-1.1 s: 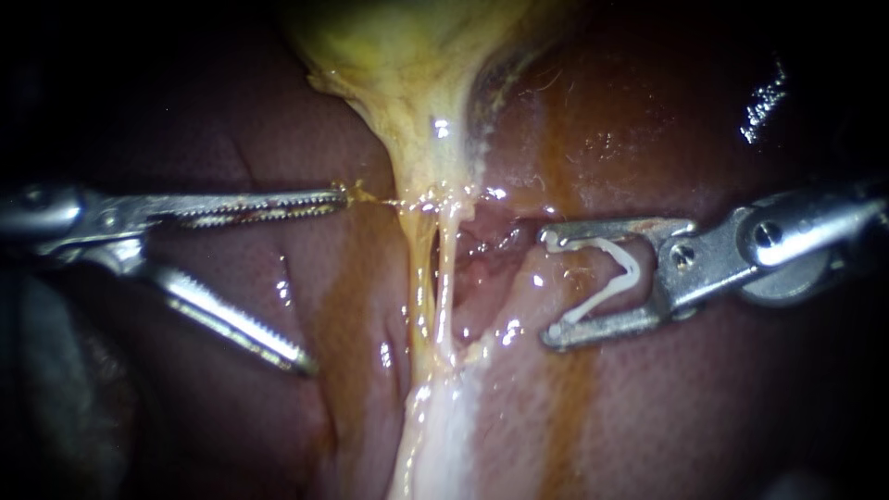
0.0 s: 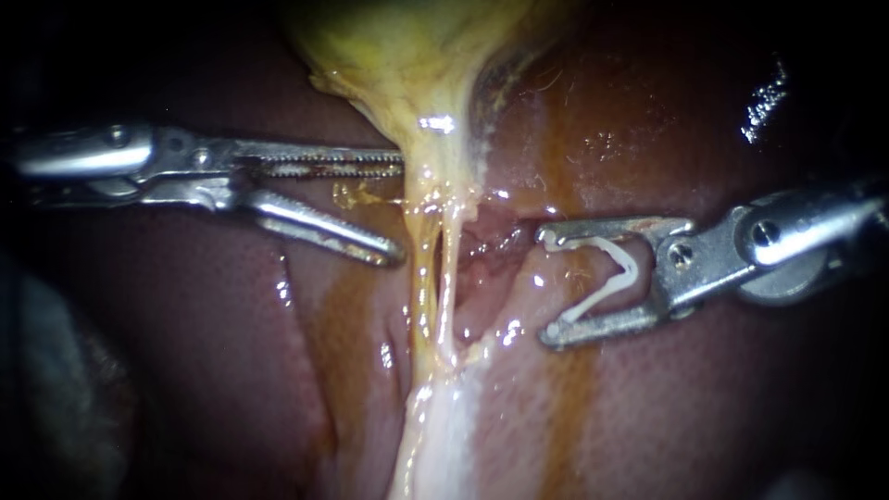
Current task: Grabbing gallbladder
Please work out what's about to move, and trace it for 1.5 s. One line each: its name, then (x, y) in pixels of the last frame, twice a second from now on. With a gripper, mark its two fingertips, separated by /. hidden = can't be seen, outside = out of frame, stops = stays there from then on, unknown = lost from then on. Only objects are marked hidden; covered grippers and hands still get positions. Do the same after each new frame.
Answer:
yellow-green gallbladder: (436, 64) (435, 65) (429, 57) (417, 43)
left gripper: (418, 164)/(401, 257) (417, 203)/(411, 217) (385, 167)/(381, 182) (346, 131)/(342, 147)

